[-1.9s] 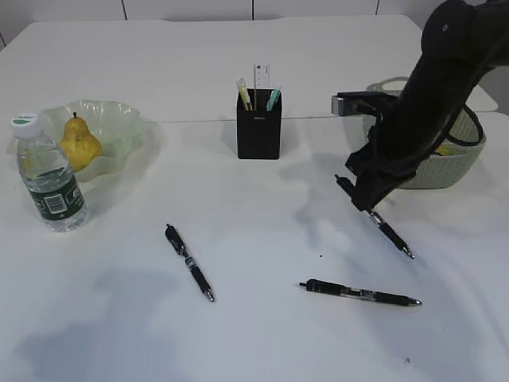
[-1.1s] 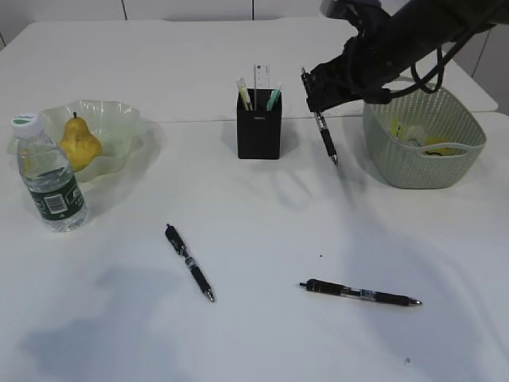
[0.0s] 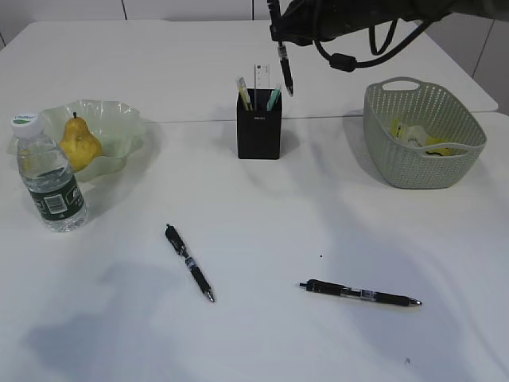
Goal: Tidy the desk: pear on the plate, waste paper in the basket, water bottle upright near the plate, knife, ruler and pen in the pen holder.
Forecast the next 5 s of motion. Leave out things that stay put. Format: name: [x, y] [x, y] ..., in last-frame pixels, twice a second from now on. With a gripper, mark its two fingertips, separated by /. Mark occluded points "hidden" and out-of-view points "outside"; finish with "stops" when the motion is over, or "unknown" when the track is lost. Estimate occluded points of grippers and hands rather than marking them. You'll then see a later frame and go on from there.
black retractable pen: [282, 42] [268, 36] [257, 37] [257, 67] [256, 85] [257, 113] stops
robot's right gripper: [275, 33]/[282, 31] [256, 16]/[264, 14] [255, 35]/[262, 34] [254, 59]/[261, 58] [254, 61]/[262, 61] [250, 62]/[261, 61] [243, 62]/[254, 61] [270, 82]/[281, 81] [305, 95]/[316, 92] [350, 80]/[364, 77] [385, 113]/[401, 109]

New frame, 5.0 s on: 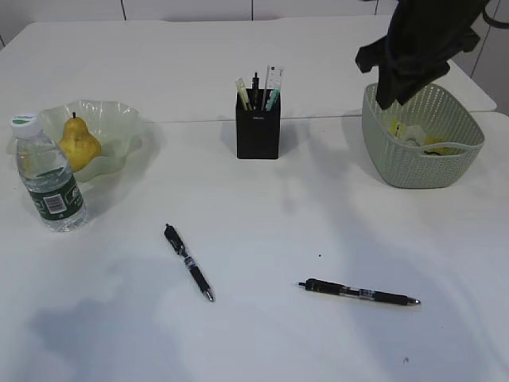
robot's right gripper: [383, 106]/[399, 102] [394, 162]/[408, 155] [388, 220]/[398, 210] [339, 239]/[343, 226] [337, 239]/[342, 226] [349, 239]/[354, 220] [343, 239]/[349, 218] [355, 287]/[350, 263] [345, 305]/[342, 281] [334, 292]/[332, 269] [337, 305]/[334, 282]

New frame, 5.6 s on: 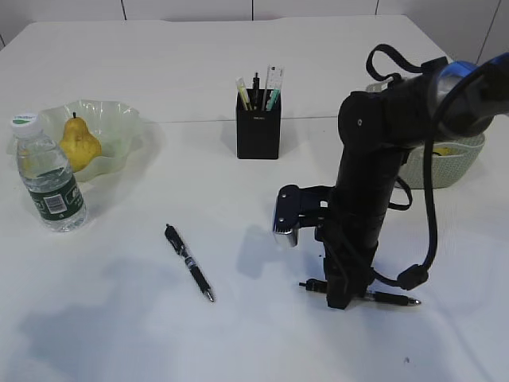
black retractable pen: [360, 293] [360, 293] [360, 293] [360, 293] [360, 293] [360, 293] [359, 293] [358, 289] [356, 292] [353, 300] [347, 284]
robot's right gripper: [335, 308]/[333, 285] [329, 300]/[328, 277] [329, 298]/[327, 275] [330, 300]/[329, 278] [329, 304]/[328, 281] [329, 304]/[328, 281] [330, 300]/[330, 285] [328, 293]/[328, 283] [326, 291]/[327, 282] [321, 290]/[326, 283] [312, 271]/[319, 265]

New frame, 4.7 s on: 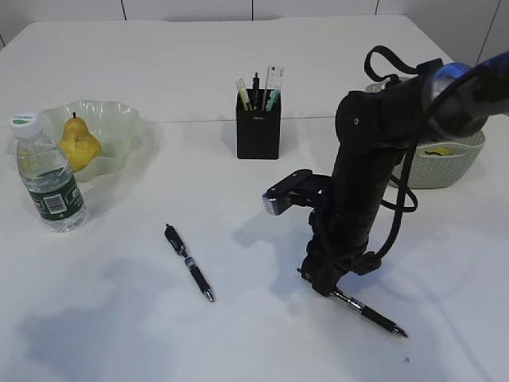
black retractable pen: [352, 302] [340, 268] [309, 192] [287, 141] [266, 90] [264, 68] [262, 47] [262, 42] [262, 58] [262, 70] [262, 72]
robot's right gripper: [321, 293]/[327, 286] [308, 256]/[315, 251] [282, 176]/[289, 171] [262, 124]/[270, 120] [254, 71]/[263, 67] [251, 29]/[260, 25] [255, 18]/[265, 16] [260, 24]/[269, 23] [261, 34]/[271, 32] [260, 49]/[269, 48] [261, 46]/[270, 45]

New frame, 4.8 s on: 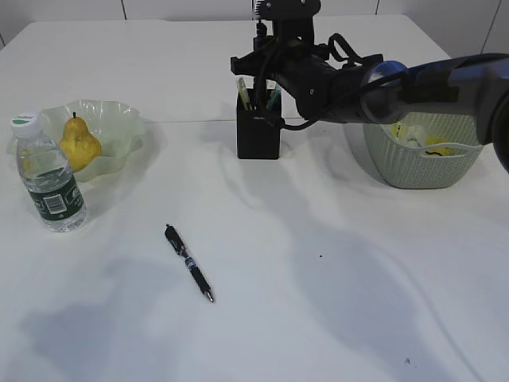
black retractable pen: [262, 72] [262, 72] [262, 74] [261, 94] [261, 114] [261, 114] [261, 114] [261, 114] [261, 114] [261, 114] hidden
robot's right gripper: [261, 47]/[270, 45] [261, 46]/[270, 45] [260, 51]/[270, 50] [261, 60]/[271, 60] [255, 71]/[269, 71] [248, 44]/[263, 44] [237, 54]/[252, 54] [251, 104]/[266, 101] [299, 133]/[315, 127] [260, 149]/[276, 141] [213, 196]/[229, 188]

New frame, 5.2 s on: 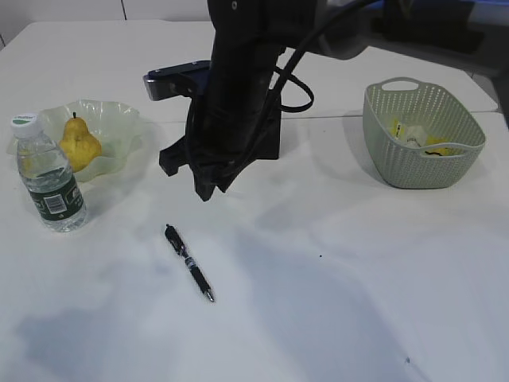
robot's right gripper: [201, 192]/[217, 185] [181, 197]/[198, 191] [177, 227]/[194, 221] [164, 236]/[181, 230] [157, 230]/[180, 221] [162, 248]/[186, 238] [168, 250]/[190, 240] [168, 250]/[191, 240] [167, 250]/[190, 239] [167, 250]/[190, 240] [165, 247]/[188, 236]

